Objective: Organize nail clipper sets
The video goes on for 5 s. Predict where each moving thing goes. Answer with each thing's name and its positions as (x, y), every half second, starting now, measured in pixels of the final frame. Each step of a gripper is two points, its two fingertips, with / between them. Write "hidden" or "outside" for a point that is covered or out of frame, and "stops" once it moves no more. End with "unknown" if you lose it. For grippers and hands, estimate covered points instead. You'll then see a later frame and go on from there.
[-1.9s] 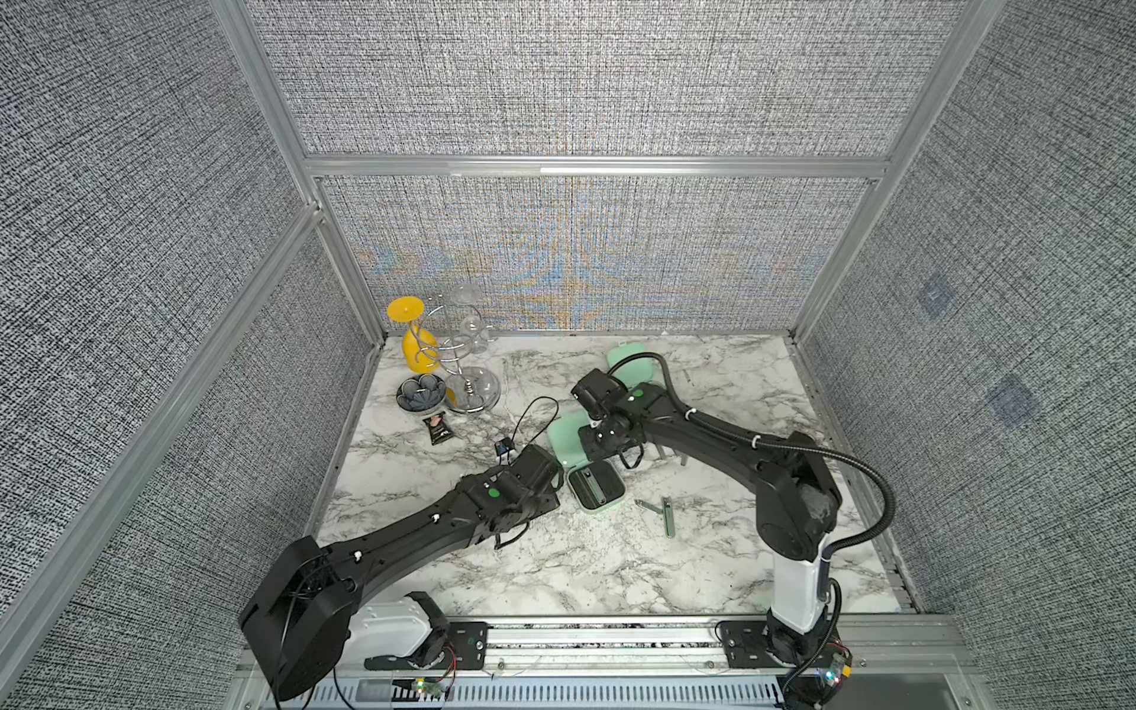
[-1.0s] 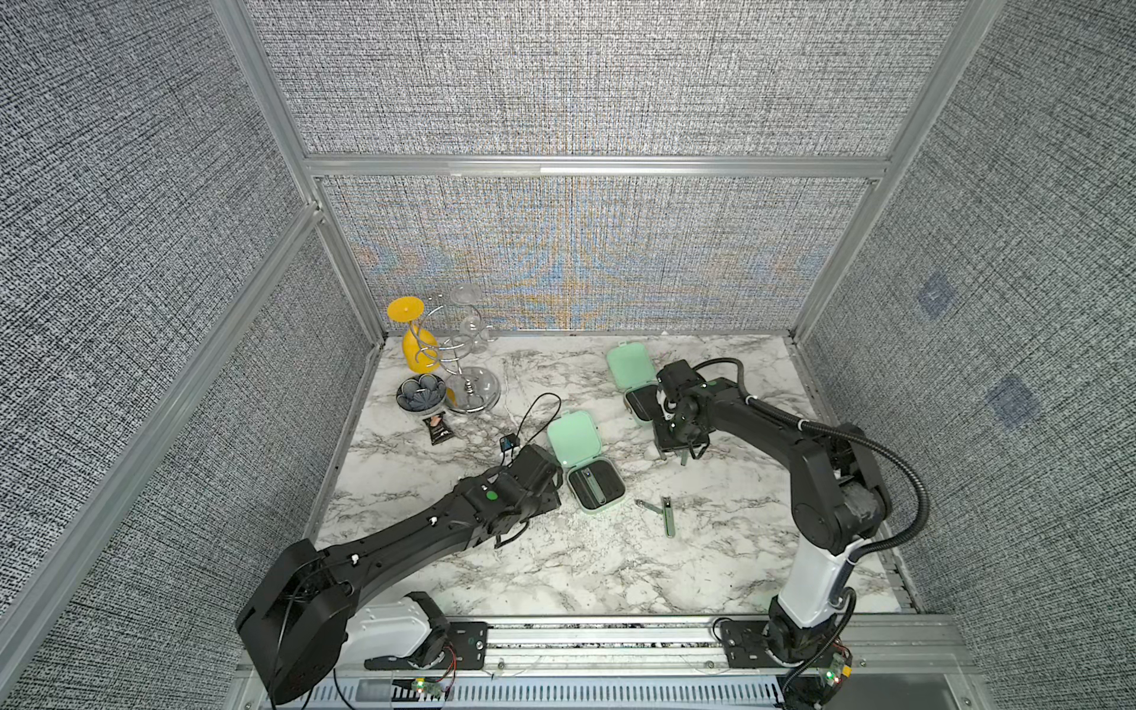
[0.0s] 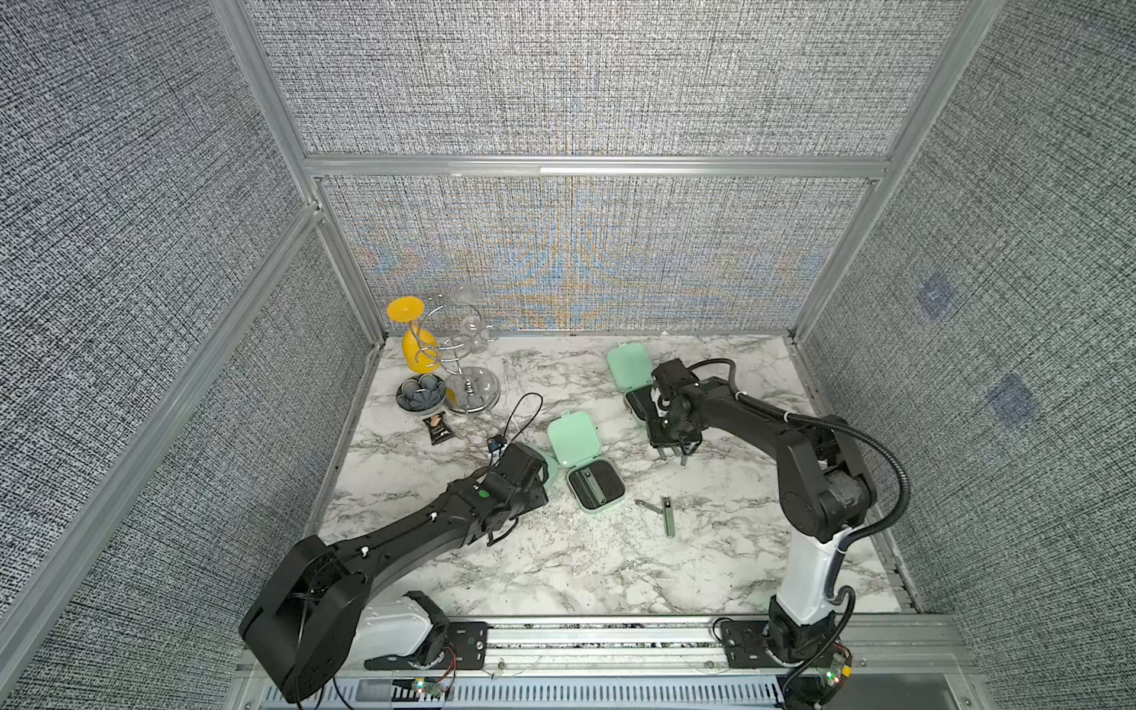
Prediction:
small green nail clipper: (660, 449) (660, 449) (660, 449) (660, 449) hidden hidden hidden hidden hidden hidden (602, 481)
robot's right gripper: (651, 443)/(665, 442) (653, 447)/(665, 446) (654, 445)/(662, 444) (655, 441)/(660, 440) (617, 463)/(622, 461) (599, 477)/(603, 475) stops

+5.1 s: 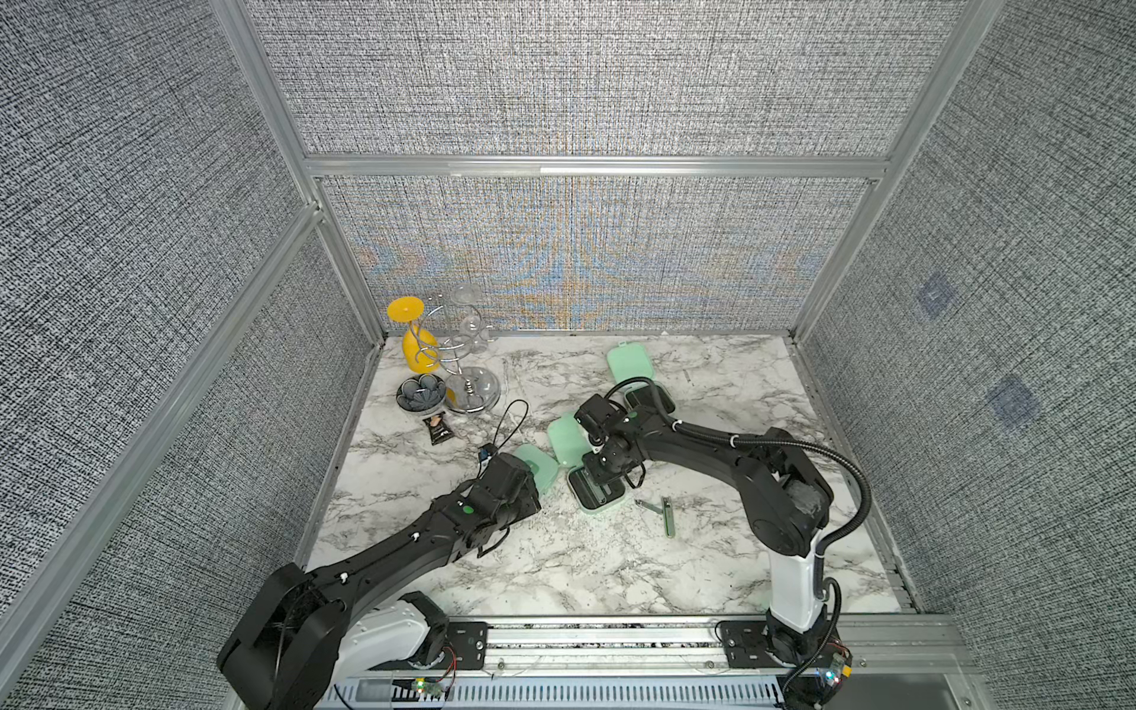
robot's right gripper: (596, 476)/(606, 471) (600, 474)/(601, 474) (599, 476)/(600, 476) (605, 466)/(607, 465) (675, 454)/(690, 454) (682, 446)/(697, 448) (684, 444)/(692, 446) (685, 448)/(693, 450) (689, 443)/(693, 444) (641, 454)/(645, 453) (603, 459)/(606, 458)

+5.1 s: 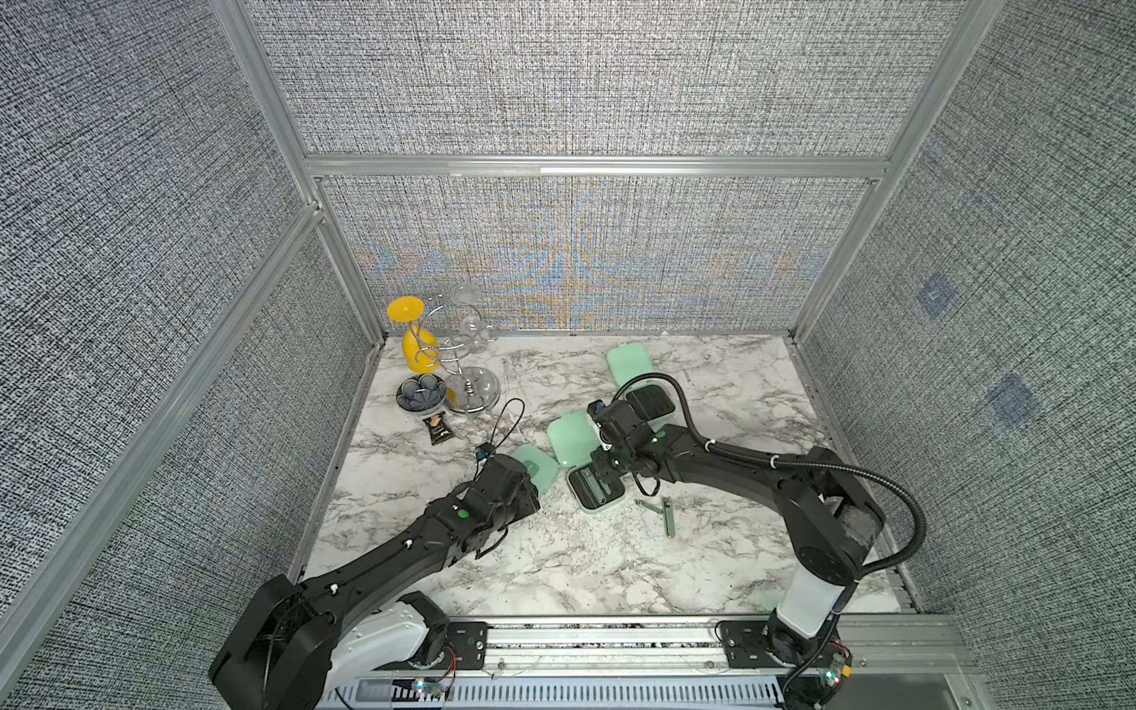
robot's left gripper: (515, 499)/(535, 490) (515, 500)/(534, 490) (514, 500)/(534, 491) (514, 500)/(534, 490) (513, 500)/(533, 490) (512, 501)/(532, 492) (512, 501)/(532, 492) (510, 502)/(530, 493) (509, 503)/(530, 493) (510, 502)/(530, 492) (500, 458)/(523, 449)

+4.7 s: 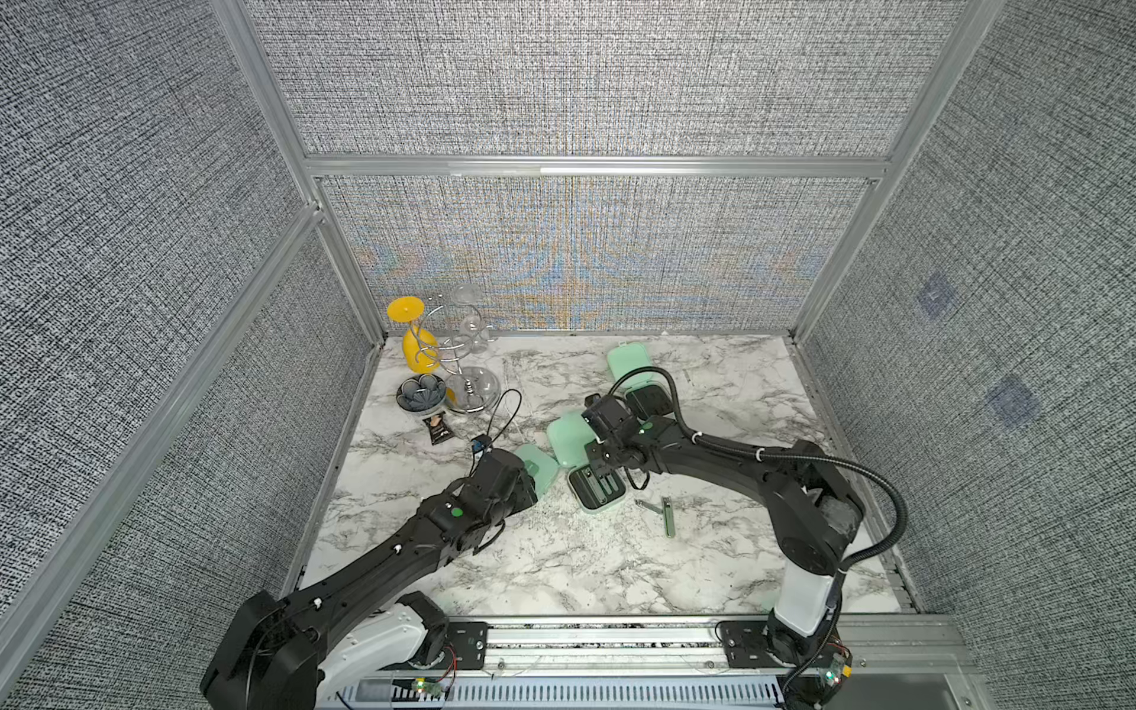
robot's left gripper: (511, 489)/(532, 480) (496, 430)/(518, 422) (524, 398)/(541, 393) (537, 416)/(554, 412) (541, 419)/(557, 415) (541, 415)/(557, 411) (549, 426)/(566, 422) (562, 442)/(579, 440) (569, 451)/(586, 450) (570, 465)/(588, 464) (572, 465)/(590, 465)
robot's right gripper: (598, 453)/(603, 451) (617, 465)/(625, 463) (623, 524)/(634, 523) (615, 518)/(626, 519) (612, 507)/(623, 508) (609, 498)/(620, 499) (603, 488)/(614, 489) (602, 482)/(615, 483) (621, 485)/(641, 487) (612, 480)/(642, 488) (608, 482)/(622, 492)

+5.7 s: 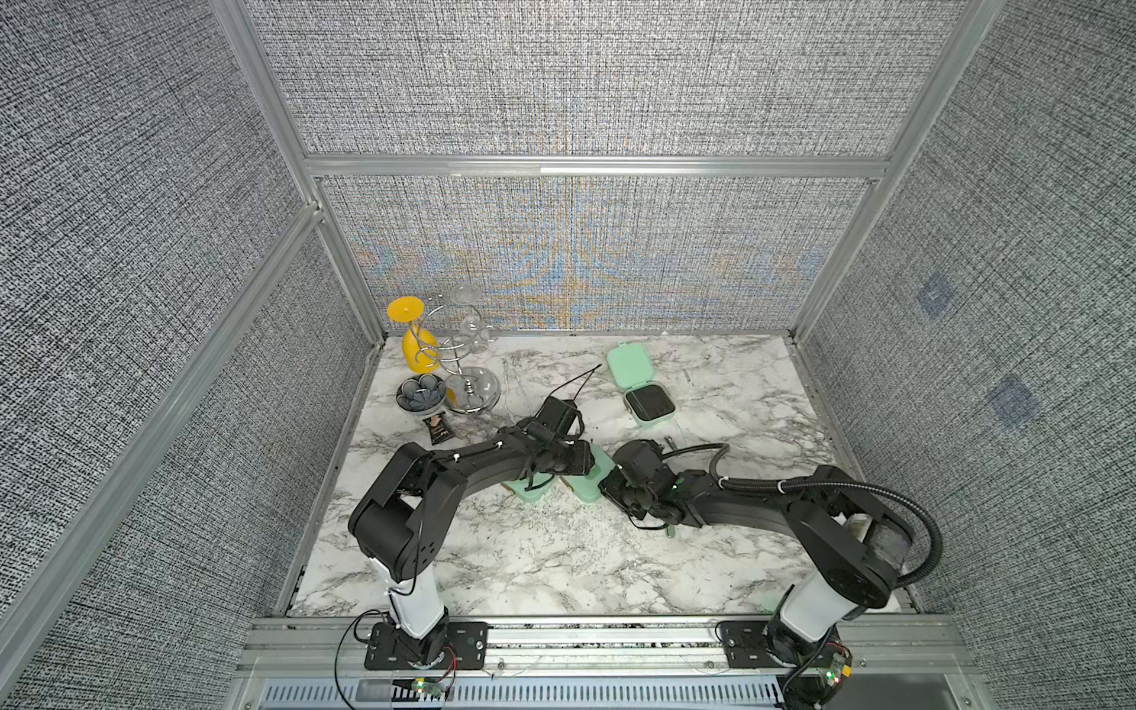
mint green manicure case with tools: (588, 472) (588, 472) (587, 471) (586, 470) (587, 467) (591, 463) hidden hidden (573, 435) stops
robot's left gripper: (574, 464)/(592, 464) (574, 465)/(591, 465) (572, 467)/(589, 467) (574, 465)/(591, 464) (568, 462)/(587, 462) (593, 503)/(613, 505) (594, 498)/(614, 498) (567, 476)/(587, 475) (554, 450)/(573, 447) (541, 442)/(559, 438) (540, 434)/(559, 431)
robot's right gripper: (599, 484)/(610, 494) (597, 483)/(606, 491) (594, 480)/(602, 489) (596, 479)/(606, 488) (638, 421)/(665, 429) (676, 395)/(696, 397) (663, 400)/(680, 400) (660, 403)/(674, 404) (652, 404)/(664, 405) (641, 423)/(654, 424) (647, 413)/(663, 415)

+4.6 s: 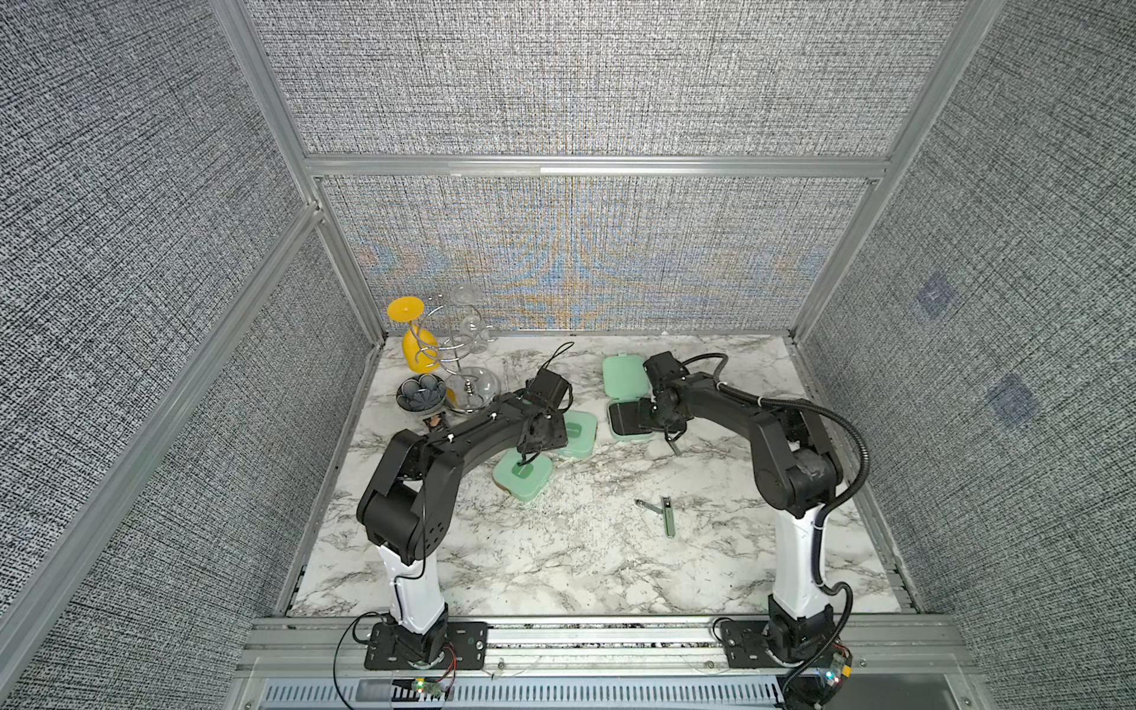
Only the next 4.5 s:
mint green case with empty black insert: (628, 398) (628, 399) (630, 401) (633, 403) (635, 404) (619, 424) (583, 457) (562, 477) stops
robot's left gripper: (540, 441)/(558, 437) (539, 434)/(558, 430) (538, 435)/(557, 431) (538, 435)/(557, 432) (536, 433)/(555, 429) (511, 429)/(532, 425) (490, 451)/(512, 446) (487, 460)/(510, 455) (498, 467)/(525, 462) (503, 475)/(531, 469)
robot's right gripper: (642, 425)/(657, 427) (648, 415)/(662, 417) (656, 417)/(665, 418) (658, 419)/(659, 419) (659, 425)/(660, 425) (653, 441)/(654, 441) (609, 477)/(610, 476) (595, 480)/(596, 479) (596, 482)/(605, 469) (645, 487)/(667, 480)

